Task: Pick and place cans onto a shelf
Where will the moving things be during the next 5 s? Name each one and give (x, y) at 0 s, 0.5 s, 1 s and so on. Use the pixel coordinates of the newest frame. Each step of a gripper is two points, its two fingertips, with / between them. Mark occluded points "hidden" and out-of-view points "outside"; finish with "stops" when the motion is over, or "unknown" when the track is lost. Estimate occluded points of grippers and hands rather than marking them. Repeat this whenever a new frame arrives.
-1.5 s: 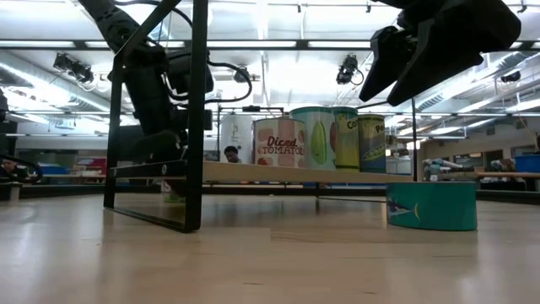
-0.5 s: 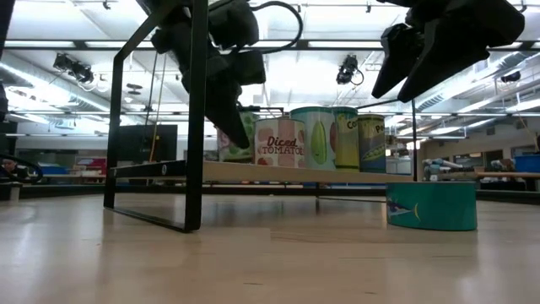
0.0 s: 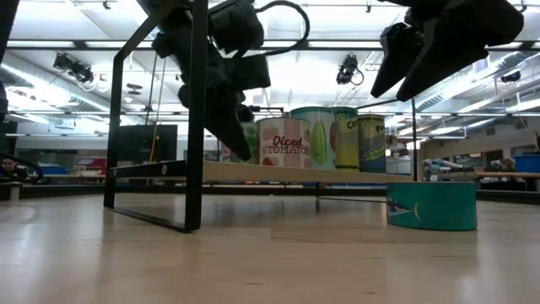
robot's left gripper: (257, 160)/(249, 157) (256, 164)/(246, 160) (255, 164)/(247, 164) (256, 163)/(248, 163) (255, 164)/(252, 161) (255, 164)/(253, 159) (254, 164)/(251, 159) (250, 167)/(245, 162) (249, 160)/(240, 157) (229, 150)/(215, 148) (211, 153)/(200, 157)
robot's right gripper: (398, 101)/(373, 96) (397, 100)/(372, 96) (388, 88)/(365, 90) (355, 46)/(340, 65) outside/(312, 23) outside/(302, 2) outside/(302, 2) outside/(302, 2) outside/(302, 2) outside outside

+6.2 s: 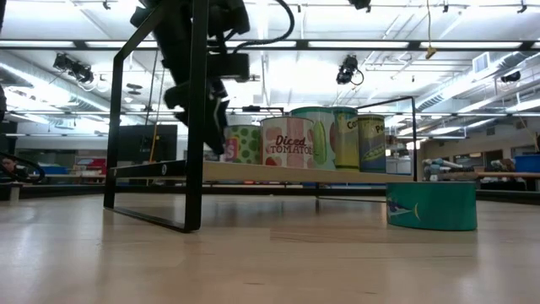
teal tuna can: (431, 206) (431, 206) (431, 206) (431, 206) (431, 206) (431, 206) (431, 206) (431, 206) (421, 189) (370, 143) (300, 113)
robot's left gripper: (228, 145)/(221, 154) (230, 143)/(220, 151) (227, 131)/(216, 140) (225, 128)/(217, 136) (231, 126)/(225, 133) (226, 125)/(217, 132) (211, 135)/(195, 134) (212, 135)/(196, 134) (213, 134)/(198, 133) (209, 136)/(193, 134) (202, 138)/(184, 138)
robot's right gripper: outside outside/(301, 4) (307, 94)/(314, 83) (301, 106)/(306, 80) (297, 127)/(303, 96) (305, 89)/(307, 63) (424, 109)/(369, 123) (462, 186)/(390, 172) (466, 223)/(402, 201) (398, 143)/(347, 139) (304, 91)/(278, 97)

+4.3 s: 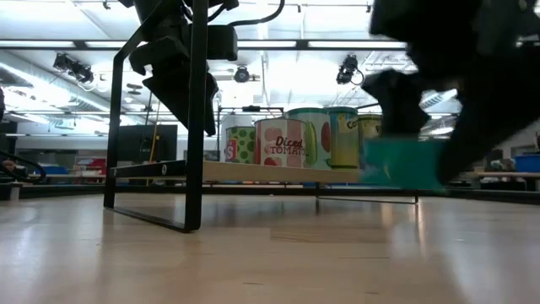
green polka-dot can: (246, 148) (246, 148) (246, 148) (233, 147) (216, 145) (210, 144) (210, 144) (210, 144) (210, 144) hidden hidden
teal tuna can: (406, 164) (316, 111) (276, 115) (257, 129) (254, 134) (246, 121) (231, 98) (215, 101) (203, 131) (196, 140) (192, 142)
pink diced tomatoes can: (280, 144) (280, 144) (280, 144) (265, 143) (244, 140) (237, 139) stops
white mixed vegetables can: (308, 139) (308, 139) (308, 139) (295, 137) (277, 135) (271, 134) stops
yellow and teal corn can: (341, 139) (341, 139) (341, 139) (331, 138) (315, 136) (310, 135) stops
yellow and blue peas can: (369, 144) (369, 144) (369, 144) (361, 143) (349, 142) stops
wooden shelf with black metal frame: (263, 167) (263, 167) (263, 167) (246, 164) (226, 164) (221, 165) stops
robot's left gripper: (213, 134)/(198, 133) (206, 137)/(189, 136) (181, 143)/(158, 143) (180, 119)/(159, 124) (195, 101)/(181, 101) (205, 100)/(193, 101) (198, 85)/(193, 79) (186, 85)/(183, 69) stops
robot's right gripper: (437, 182)/(382, 171) (335, 124)/(302, 126) (291, 107)/(268, 108) (267, 147)/(246, 137) (272, 148)/(251, 138) (273, 147)/(250, 138) (262, 125)/(239, 116) (231, 121)/(207, 109) (220, 139)/(197, 127) (218, 139)/(194, 116) (195, 124)/(184, 100)

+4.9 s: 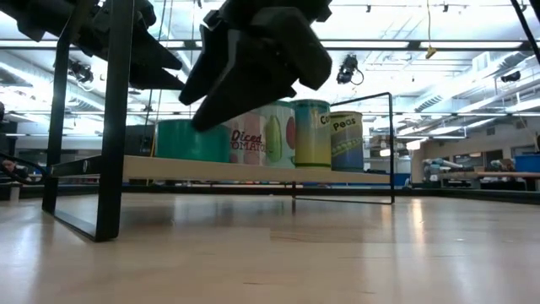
robot's left gripper: (185, 87)/(182, 66) (186, 86)/(181, 64) (188, 73)/(181, 53) (185, 86)/(178, 65) (167, 77)/(164, 58) (157, 84)/(155, 69) (152, 81)/(150, 66) (150, 75)/(143, 60) (150, 77)/(141, 53) stops
robot's right gripper: (197, 126)/(185, 102) (192, 109)/(183, 86) (280, 61)/(265, 57) (352, 44)/(339, 61) (388, 26)/(375, 51) (403, 50)/(394, 69) (409, 58)/(407, 77) (411, 69)/(415, 88) (411, 75)/(416, 95) stops

